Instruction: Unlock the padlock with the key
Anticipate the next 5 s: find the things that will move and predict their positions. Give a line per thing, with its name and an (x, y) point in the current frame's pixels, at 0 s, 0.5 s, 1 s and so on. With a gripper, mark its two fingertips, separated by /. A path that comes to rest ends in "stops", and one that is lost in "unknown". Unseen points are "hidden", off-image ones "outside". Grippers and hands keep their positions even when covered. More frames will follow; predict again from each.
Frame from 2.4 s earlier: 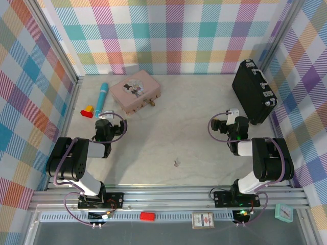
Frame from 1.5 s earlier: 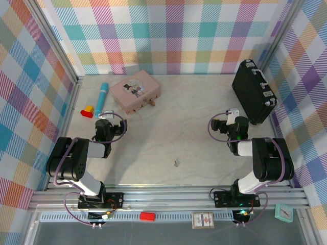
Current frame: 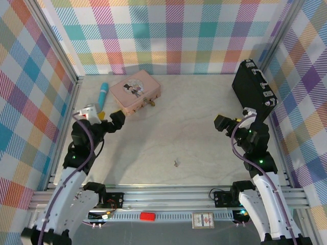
small silver key: (176, 163) (176, 163) (176, 163) hidden hidden hidden hidden hidden hidden (161, 137) (161, 136)
robot's left gripper: (105, 113)/(121, 110) (104, 133)/(119, 124) (123, 138)/(140, 136) (123, 136)/(140, 135) (124, 137)/(140, 136) (125, 137)/(141, 136) (126, 137)/(142, 136) (130, 136)/(144, 136) (149, 129)/(156, 131) (155, 132)/(159, 133) (158, 134)/(160, 135)
robot's right gripper: (218, 115)/(233, 119) (193, 137)/(207, 142) (181, 160)/(191, 163) (175, 163)/(181, 164) (176, 166)/(181, 166) (175, 165)/(178, 165) (174, 164)/(174, 164) (168, 152)/(168, 152) (163, 139)/(163, 139) (161, 140)/(161, 140) (161, 137)/(161, 136)

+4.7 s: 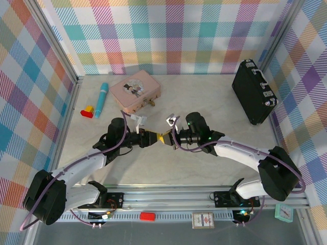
small silver key: (161, 137) (161, 135) (162, 134) (162, 131) hidden hidden (172, 135) (172, 135) hidden hidden hidden
robot's left gripper: (157, 134)/(160, 135) (159, 134)/(161, 135) (161, 134)/(161, 134) (162, 131)/(162, 131) (162, 128)/(162, 128) (168, 122)/(168, 122) (158, 127)/(158, 127) (144, 136)/(147, 136) (131, 136)/(140, 136) stops
robot's right gripper: (160, 138)/(161, 138) (161, 135)/(161, 135) (161, 131)/(161, 131) (162, 128)/(163, 128) (166, 124)/(169, 123) (171, 129)/(177, 126) (174, 137)/(181, 128) (173, 131)/(181, 130) (164, 134)/(171, 132) (168, 138)/(174, 135) (170, 137)/(173, 135)

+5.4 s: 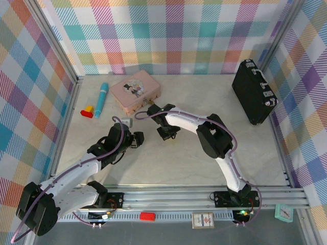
small silver key: hidden hidden (157, 129) (157, 131) (152, 134) (151, 135) (150, 134) (155, 130) (164, 124) (172, 125) (172, 125)
robot's left gripper: (130, 134)/(141, 134) (130, 134)/(140, 133) (135, 134)/(144, 134) (143, 132)/(149, 133) (146, 133)/(150, 133) (148, 133)/(149, 133) (148, 132)/(148, 132) (151, 123)/(151, 123) (162, 120)/(162, 120) (170, 122)/(170, 122) (171, 121)/(171, 121)
robot's right gripper: (171, 135)/(172, 135) (167, 131)/(167, 131) (161, 131)/(161, 131) (160, 134)/(160, 134) (155, 136)/(155, 136) (153, 139)/(153, 139) (152, 139)/(155, 138) (165, 130)/(171, 129) (170, 125)/(172, 123) (172, 126)/(173, 124) (174, 127)/(175, 126)

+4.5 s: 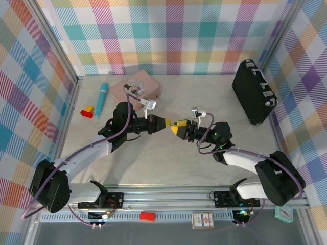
small silver key: (172, 125) (172, 125) (172, 125) (173, 125) (174, 123) (179, 124) (187, 130) (191, 134) (192, 135) (193, 136) (192, 139)
robot's left gripper: (170, 122)/(170, 122) (171, 121)/(171, 121) (171, 121)/(171, 121) (172, 122)/(172, 122) (172, 122)/(172, 122) (148, 112)/(159, 112) (143, 117)/(155, 113) (148, 117)/(156, 111) (150, 109)/(155, 102) (147, 103)/(149, 100) (151, 104)/(152, 104)
robot's right gripper: (172, 126)/(173, 124) (174, 127)/(175, 126) (173, 128)/(174, 127) (174, 128)/(174, 127) (174, 127)/(174, 127) (183, 127)/(183, 126) (192, 134)/(192, 134) (193, 139)/(194, 139) stops

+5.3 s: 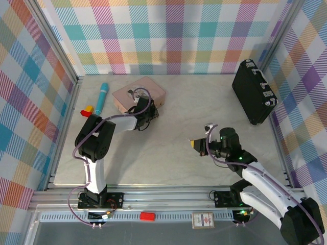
small silver key: (191, 140) (189, 142) (188, 144) (186, 145) (185, 145) (183, 145) (181, 145) (178, 145) (176, 145) (176, 143) (177, 141)
brass padlock: hidden hidden hidden (162, 137) (164, 140) (166, 142) (167, 140) (168, 138) (169, 135) stops
pink case with cartoon lid: (139, 97) (148, 106) (157, 114) (163, 118) (163, 118) (163, 117) (163, 116) (163, 114) (163, 113) stops
robot's left gripper: (154, 112)/(155, 111) (170, 132)/(171, 132) (158, 142)/(165, 142) (158, 137)/(165, 136) (163, 137)/(166, 136) (166, 136)/(166, 136) (165, 136)/(166, 136) (166, 133)/(167, 133) (168, 131)/(168, 131) stops
robot's right gripper: (192, 142)/(192, 142) (192, 145)/(192, 145) (190, 147)/(190, 147) (187, 148)/(187, 148) (185, 147)/(186, 147) (184, 147)/(184, 147) (182, 148)/(182, 148) (179, 152)/(179, 152) (177, 147)/(177, 147) (178, 145)/(178, 146) (179, 143)/(179, 143)

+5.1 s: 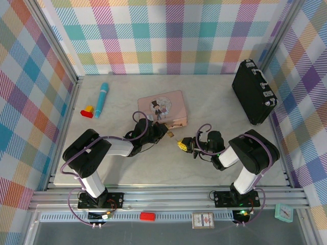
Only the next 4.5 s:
brass padlock: (170, 133) (170, 133) (170, 133) (170, 133) (170, 133) (171, 134) (171, 135) (171, 138) (171, 139) (169, 141)
pink case with cartoon lid: (162, 111) (162, 111) (162, 111) (162, 111) (163, 111) (164, 112) (164, 113) (165, 115) (165, 116) (165, 118)
robot's left gripper: (168, 129)/(168, 129) (168, 129)/(169, 129) (169, 129)/(169, 129) (169, 129)/(169, 129) (169, 129)/(169, 129) (170, 130)/(170, 129) (170, 131)/(170, 131) (169, 133)/(169, 133) (169, 134)/(169, 134) (167, 137)/(167, 136)
robot's right gripper: (178, 142)/(178, 142) (177, 141)/(177, 141) (176, 140)/(176, 140) (175, 140)/(175, 140) (175, 139)/(175, 140) (175, 138)/(175, 139) (174, 139)/(174, 139) (174, 135)/(177, 142) (182, 138)/(190, 142) (176, 148)/(187, 140)

